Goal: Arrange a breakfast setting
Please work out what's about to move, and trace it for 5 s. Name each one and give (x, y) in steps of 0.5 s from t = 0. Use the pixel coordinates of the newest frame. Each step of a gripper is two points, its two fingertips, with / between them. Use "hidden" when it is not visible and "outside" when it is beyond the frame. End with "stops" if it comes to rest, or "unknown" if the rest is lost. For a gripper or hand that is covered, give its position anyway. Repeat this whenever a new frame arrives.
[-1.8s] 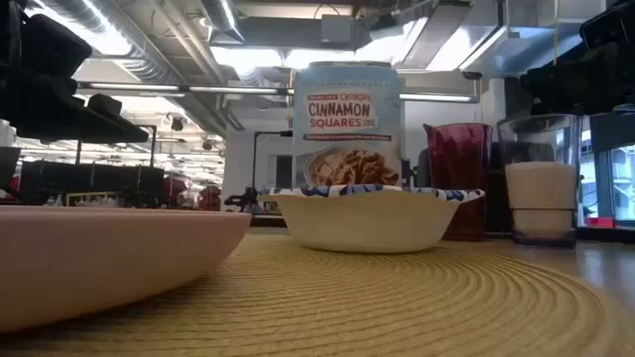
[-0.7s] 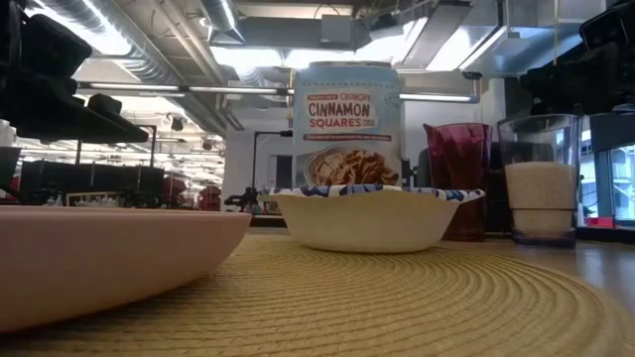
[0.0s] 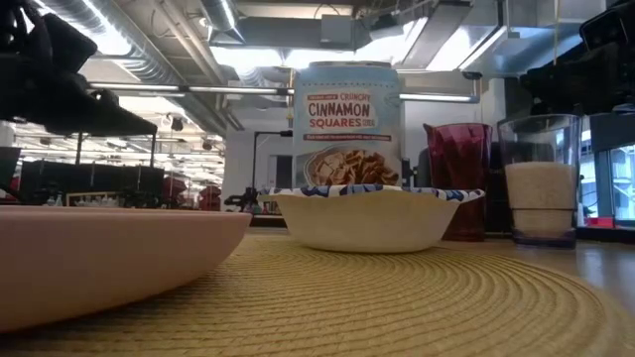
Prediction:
robot's left gripper: (157, 129)/(146, 127) (170, 46)/(158, 26) (167, 9)/outside outside outside (295, 54)/(300, 46) (309, 123)/(312, 118) (308, 120)/(312, 115) (283, 133)/(289, 130) (268, 138)/(275, 139) (268, 132)/(281, 133)
robot's right gripper: (531, 66)/(525, 69) (528, 60)/(524, 63) (501, 54)/(500, 57) outside outside outside outside outside stops

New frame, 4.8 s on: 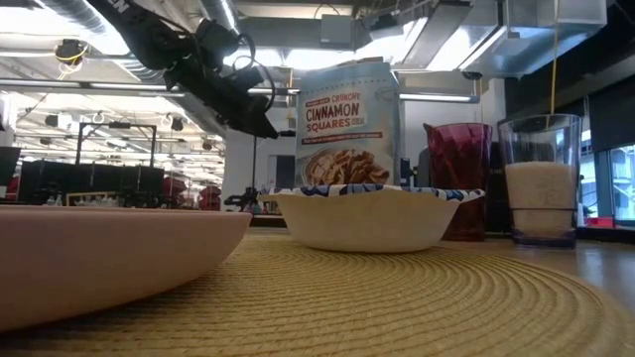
cinnamon squares cereal box: (347, 145) (347, 145) (347, 145) (353, 144) (359, 143) (363, 142) (364, 141) (364, 141) (366, 140) (370, 139) (375, 138)
robot's left gripper: (268, 136)/(277, 137) (263, 132)/(281, 133) (268, 152)/(288, 154) (290, 150)/(306, 148) (288, 173)/(298, 173) (297, 154)/(300, 148) (309, 176)/(312, 167) (328, 169)/(328, 157) (332, 175)/(333, 166) (340, 191)/(341, 182) (346, 185)/(346, 178)

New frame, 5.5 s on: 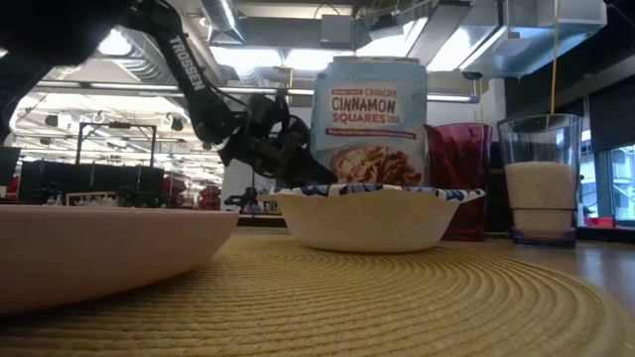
cinnamon squares cereal box: (367, 140) (354, 132) (340, 124) (321, 115) (298, 104) (285, 94) (280, 89) (275, 83) (273, 84) (277, 85) (281, 87)
robot's left gripper: (336, 185)/(337, 177) (320, 168)/(319, 162) (295, 150)/(294, 146) (268, 141)/(264, 138) (245, 115)/(239, 116) (203, 96)/(189, 97) (198, 78)/(179, 85) (203, 53)/(186, 67) (208, 52)/(192, 68) (211, 29)/(196, 48) (222, 28)/(207, 49)

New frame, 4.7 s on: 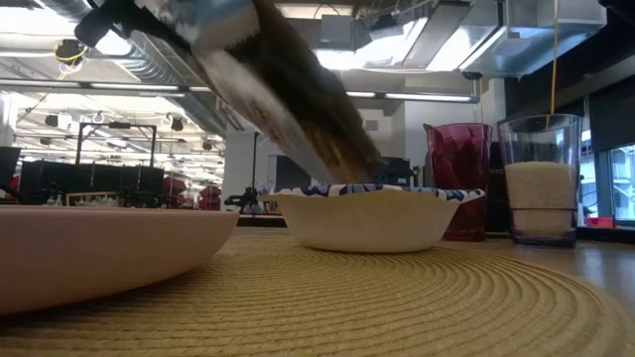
cinnamon squares cereal box: (279, 85) (282, 88) (281, 84) (280, 79) (278, 75) (278, 76) (281, 80) (281, 77) (284, 64) (277, 59) (266, 56)
robot's left gripper: (215, 30)/(199, 50) (222, 28)/(207, 49) (220, 25)/(205, 47) (215, 10)/(202, 33) (213, 6)/(199, 30) (213, 5)/(199, 29) (216, 13)/(202, 36) (216, 13)/(202, 36) (209, 17)/(197, 39) (198, 24)/(189, 43) (190, 32)/(184, 45)

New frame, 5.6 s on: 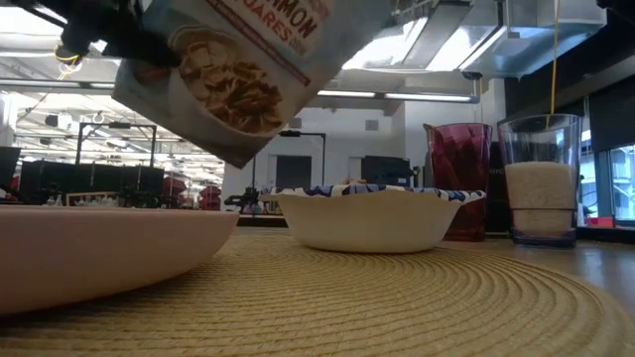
cinnamon squares cereal box: (254, 53) (258, 13) (274, 30) (311, 71) (329, 107) (336, 129) (336, 137) (334, 142) (331, 146) stops
robot's left gripper: (184, 55)/(184, 61) (210, 33)/(211, 30) (235, 73)/(236, 67) (273, 113)/(273, 106) (303, 136)/(304, 129) (298, 157)/(298, 152) (297, 169)/(298, 165) (298, 186)/(300, 183) (289, 200)/(296, 201) (284, 199)/(293, 200) (266, 156)/(272, 152)

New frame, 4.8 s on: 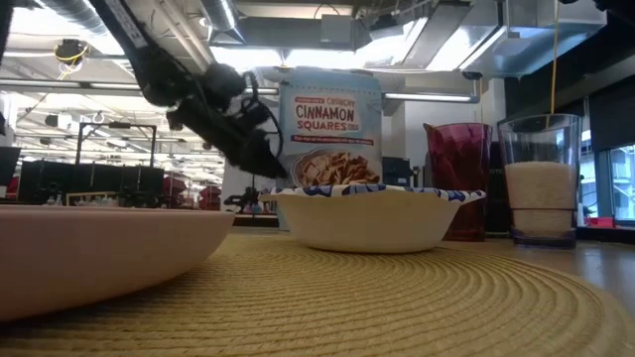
robot's left gripper: (277, 175)/(286, 174) (264, 97)/(263, 84) outside outside outside stops
robot's right gripper: outside outside (406, 8)/(406, 5) (465, 49)/(465, 48) (458, 94)/(457, 94) (465, 116)/(458, 119) (468, 118)/(464, 120) (468, 136)/(465, 138) (462, 125)/(458, 127) (472, 123)/(468, 126) (473, 127)/(468, 131)

